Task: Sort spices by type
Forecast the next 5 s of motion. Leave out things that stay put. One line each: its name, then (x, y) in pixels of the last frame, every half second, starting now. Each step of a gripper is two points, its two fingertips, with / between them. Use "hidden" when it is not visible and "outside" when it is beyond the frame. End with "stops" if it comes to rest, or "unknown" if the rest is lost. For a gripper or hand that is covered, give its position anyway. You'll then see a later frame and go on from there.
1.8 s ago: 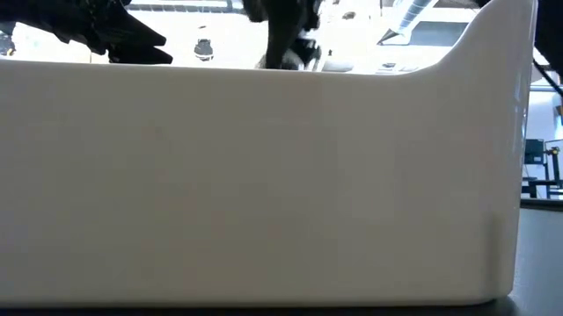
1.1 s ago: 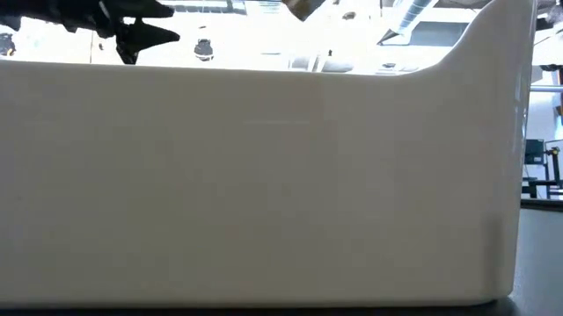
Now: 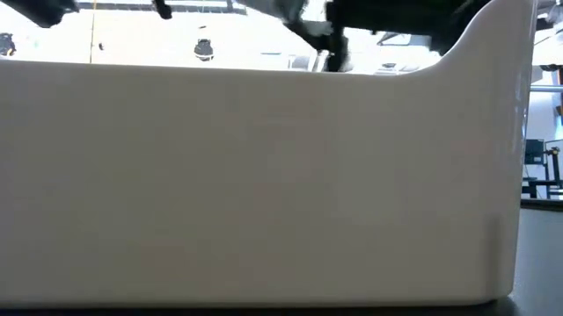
spice jar with copper lid and white label: (262, 0) hidden hidden hidden hidden hidden (552, 132) hidden hidden hidden hidden
left gripper: outside outside outside outside outside outside (245, 0)/(249, 3) (246, 0)/(250, 6) (246, 0)/(251, 9) (247, 0)/(251, 12) (247, 0)/(251, 14)
right gripper: (264, 0)/(278, 13) outside outside outside outside outside (538, 135)/(561, 143) (529, 165)/(561, 170) (521, 195)/(561, 197) (517, 195)/(561, 195) (497, 164)/(547, 165)

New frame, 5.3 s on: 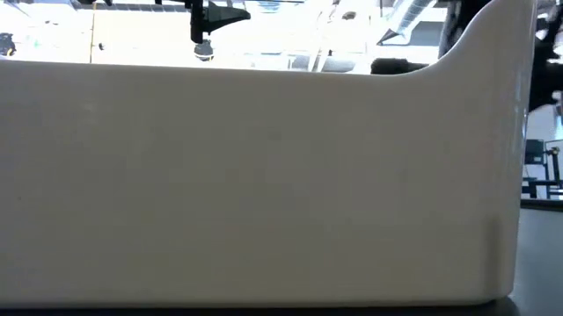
left gripper: (247, 0)/(251, 16) (247, 0)/(251, 15) (231, 0)/(235, 15) (215, 0)/(220, 14) (202, 0)/(208, 14) (202, 0)/(207, 16) (202, 0)/(207, 18) (208, 0)/(213, 15) (216, 0)/(221, 10) outside outside
right gripper: (471, 118)/(523, 123) (440, 101)/(493, 101) (427, 104)/(494, 104) (415, 107)/(496, 107) (407, 116)/(497, 116) (418, 145)/(495, 145) (429, 174)/(493, 174) (429, 157)/(479, 157) (427, 127)/(462, 127) (373, 69)/(396, 69) (319, 12)/(330, 12)

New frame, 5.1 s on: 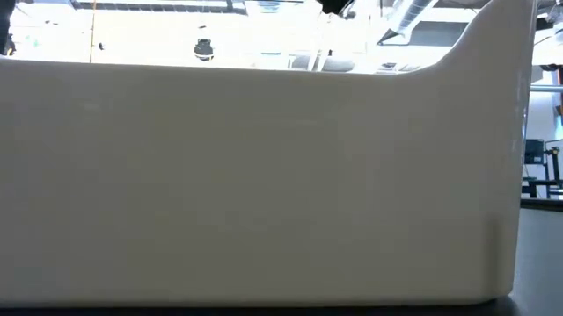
glass spice bottle with dark label: hidden hidden hidden hidden hidden hidden hidden hidden hidden (301, 6) (276, 16)
left gripper: outside outside outside outside outside outside (305, 0)/(295, 8) (305, 0)/(295, 7) (302, 0)/(293, 11) (296, 3)/(286, 17) (271, 7)/(262, 20)
right gripper: (308, 0)/(317, 0) (303, 0)/(312, 0) (298, 0)/(308, 0) (293, 0)/(303, 0) (291, 0)/(301, 0) (290, 0)/(301, 0) (290, 0)/(301, 0) (292, 0)/(302, 0) (295, 0)/(305, 0) (304, 0)/(317, 0) (339, 24)/(372, 22)

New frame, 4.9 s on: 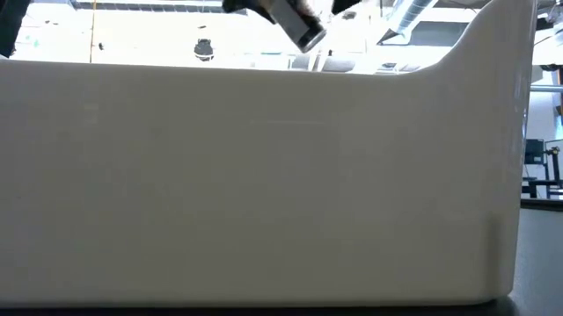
glass spice bottle with dark label: (291, 14) (234, 23) (222, 37) (222, 91) hidden hidden hidden hidden hidden hidden hidden
left gripper: (286, 9)/(275, 24) (228, 1)/(226, 10) (217, 20)/(219, 22) (213, 77)/(217, 85) (222, 116)/(224, 125) (225, 140)/(227, 147) (225, 139)/(227, 146) (222, 129)/(226, 137) (219, 119)/(225, 127) (202, 77)/(211, 86) (182, 27)/(191, 43)
right gripper: (317, 0)/(336, 0) (401, 89)/(471, 82) (425, 101)/(502, 97) (424, 99)/(502, 95) (406, 90)/(493, 88) (406, 90)/(492, 88) (405, 89)/(491, 88) (404, 89)/(490, 88) (403, 88)/(489, 88) (398, 83)/(477, 85) (367, 78)/(430, 80)

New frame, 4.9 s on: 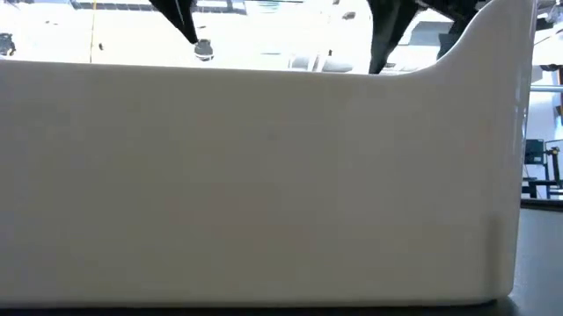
spice canister with yellow lid: hidden hidden hidden hidden hidden hidden hidden (410, 64) (353, 21) (319, 17) (315, 63)
left gripper: (188, 30)/(196, 44) (142, 11)/(161, 38) (126, 36)/(142, 63) (136, 43)/(140, 67) (138, 47)/(138, 67) (137, 48)/(137, 67) (137, 48)/(136, 67) (137, 48)/(136, 67) (137, 50)/(133, 67) (134, 55)/(128, 70) (132, 58)/(125, 71)
right gripper: (370, 77)/(435, 79) (342, 81)/(400, 83) (370, 84)/(409, 85) (387, 122)/(426, 123) (391, 139)/(425, 141) (391, 144)/(418, 148) (398, 126)/(426, 130) (393, 64)/(431, 64) (333, 16)/(386, 16) (298, 0)/(362, 0) (281, 38)/(359, 40)

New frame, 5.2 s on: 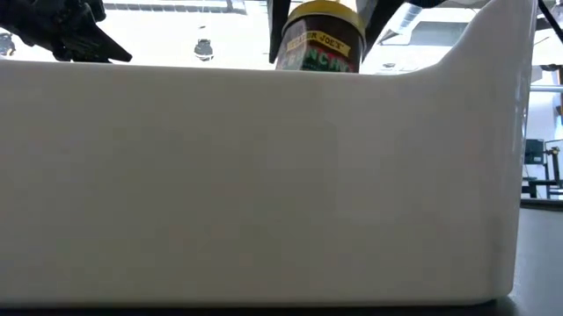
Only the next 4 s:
spice canister with yellow lid: (315, 86) (312, 97) (307, 107) (300, 116) (294, 123) stops
right gripper: (272, 63)/(357, 67) (271, 73)/(353, 75) (268, 77)/(351, 80) (265, 77)/(352, 81) (263, 77)/(353, 83) outside outside outside outside

